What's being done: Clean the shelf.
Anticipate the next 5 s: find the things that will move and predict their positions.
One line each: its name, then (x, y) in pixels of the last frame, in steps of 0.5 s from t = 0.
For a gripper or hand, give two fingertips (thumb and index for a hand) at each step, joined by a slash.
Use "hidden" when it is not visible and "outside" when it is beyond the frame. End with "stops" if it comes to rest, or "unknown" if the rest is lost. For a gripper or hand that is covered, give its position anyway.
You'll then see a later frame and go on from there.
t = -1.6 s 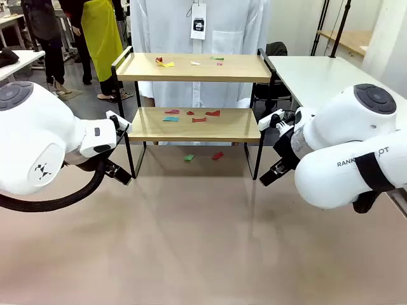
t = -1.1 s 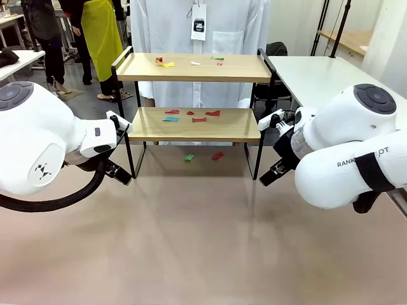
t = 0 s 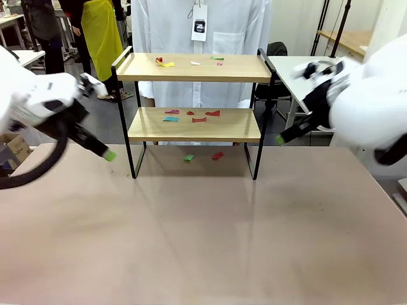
turquoise microfiber duster: hidden hidden hidden hidden hidden hidden hidden hidden hidden (112, 87) (107, 74)
hand on the left: (159, 132)/(156, 144) (159, 132)/(156, 144) (160, 132)/(156, 144) (159, 132)/(156, 144) (159, 132)/(156, 144) (159, 132)/(156, 144) (155, 129)/(152, 140) (138, 114)/(133, 122) (120, 98)/(114, 104) (104, 84)/(96, 89) (97, 78)/(88, 85)
robot's left gripper: (108, 157)/(93, 143) (68, 139)/(67, 123) (68, 145)/(68, 127) (59, 144)/(60, 128) (35, 132)/(42, 114) (30, 125)/(38, 108) (38, 128)/(46, 111) stops
robot's right gripper: (304, 126)/(282, 137) (348, 120)/(336, 131) (349, 126)/(341, 138) (361, 122)/(352, 133) (377, 108)/(370, 117) (374, 106)/(367, 116) (373, 105)/(366, 114) stops

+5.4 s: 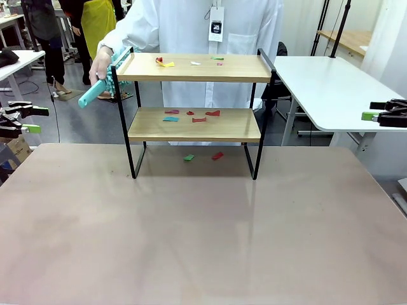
turquoise microfiber duster: (112, 75) (108, 74) (104, 72) (103, 73) (102, 73) stops
hand on the left: (102, 78)/(93, 86) (99, 77)/(90, 84) (92, 76)/(85, 84) (89, 78)/(81, 85) (88, 78)/(80, 85) stops
hand on the right: (244, 132)/(244, 144) (241, 133)/(242, 144) (232, 134)/(233, 145) stops
robot's left gripper: (40, 130)/(48, 113) (40, 130)/(48, 113) (34, 95)/(34, 84) (53, 67)/(37, 55) (66, 74)/(47, 60) (74, 74)/(53, 61) (77, 91)/(48, 81) (82, 97)/(52, 89) (84, 104)/(62, 99) (78, 104)/(72, 102) (74, 102)/(70, 101)

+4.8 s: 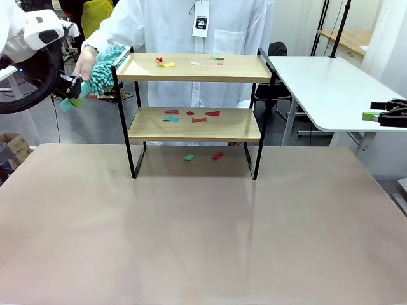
turquoise microfiber duster: (99, 74) (100, 74) (98, 74) (96, 74) (92, 76) (68, 100) (52, 126) (59, 151) (62, 169) stops
hand on the left: (86, 79)/(78, 85) (86, 78)/(78, 85) (117, 101)/(111, 109) (148, 123)/(144, 134) (161, 132)/(158, 144) (161, 132)/(158, 144) (161, 132)/(158, 144) (161, 132)/(157, 144) (161, 132)/(158, 143) (187, 97)/(183, 104) (197, 100)/(186, 110)
robot's left gripper: (79, 104)/(70, 102) (72, 101)/(68, 100) (68, 99)/(63, 98) (68, 100)/(64, 99) (62, 100)/(58, 99) outside outside outside stops

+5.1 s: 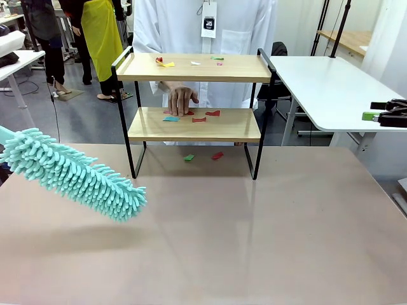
turquoise microfiber duster: (62, 168) (62, 168) (62, 168) (87, 159) (142, 143) (180, 132) (196, 126) (215, 114) (223, 108) (230, 114) (233, 118)
hand on the left: (198, 102)/(186, 114) (199, 103)/(186, 114) (198, 104)/(186, 115) (198, 104)/(186, 115) (196, 93)/(188, 101) (175, 113)/(171, 122) (161, 132)/(158, 143) outside outside outside outside
hand on the right: (236, 134)/(237, 145) (243, 132)/(244, 144) (245, 132)/(245, 143) (239, 133)/(240, 144) outside (231, 134)/(232, 145) stops
robot's left gripper: outside outside outside outside (58, 137)/(60, 134) (119, 148)/(116, 146) (125, 149)/(123, 146) (180, 144)/(175, 142) (200, 137)/(196, 136) (214, 142)/(210, 141) (214, 150)/(210, 149)

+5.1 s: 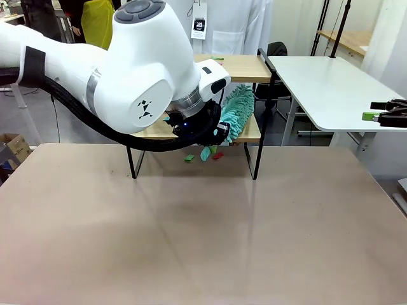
turquoise microfiber duster: (233, 118) (212, 116) (163, 116) (132, 116) (128, 116) (157, 116) (187, 128) (164, 158) (106, 183) (94, 190) (89, 193)
blue paper scrap: (170, 119) hidden hidden hidden (114, 175) (114, 175) (114, 175) (114, 175) hidden (114, 175) (114, 175)
robot's left gripper: (214, 150)/(210, 149) (194, 147)/(190, 146) (147, 151)/(142, 151) (109, 149)/(104, 148) (114, 146)/(108, 144) (134, 136)/(128, 134) (136, 155)/(133, 153) (95, 166)/(93, 163) outside outside outside

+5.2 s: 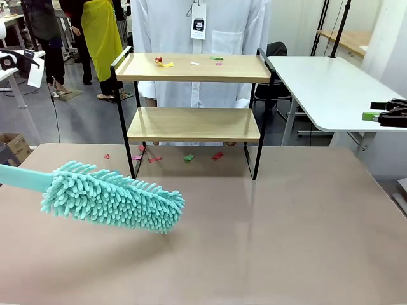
turquoise microfiber duster: (89, 193) (89, 193) (89, 193) (89, 193) (89, 193) (133, 163) (188, 127) (289, 17) (284, 9) (268, 16) (252, 37)
hand on the left: (160, 132)/(156, 144) (161, 132)/(158, 144) (163, 132)/(161, 144) (169, 129)/(166, 140) (171, 128)/(168, 139) outside outside (162, 132)/(159, 143) stops
hand on the right: (228, 134)/(229, 145) (198, 37)/(189, 32) (198, 51)/(180, 56) (198, 51)/(179, 56) (198, 51)/(179, 56) (198, 51)/(179, 56) (198, 51)/(179, 56) (217, 46)/(212, 35) (227, 109)/(224, 108) (230, 134)/(231, 145) (229, 134)/(230, 145)
robot's left gripper: outside outside outside outside outside outside (58, 112)/(59, 110) (226, 24)/(217, 25) (270, 6)/(261, 7) (269, 32)/(262, 33) (257, 60)/(251, 60)

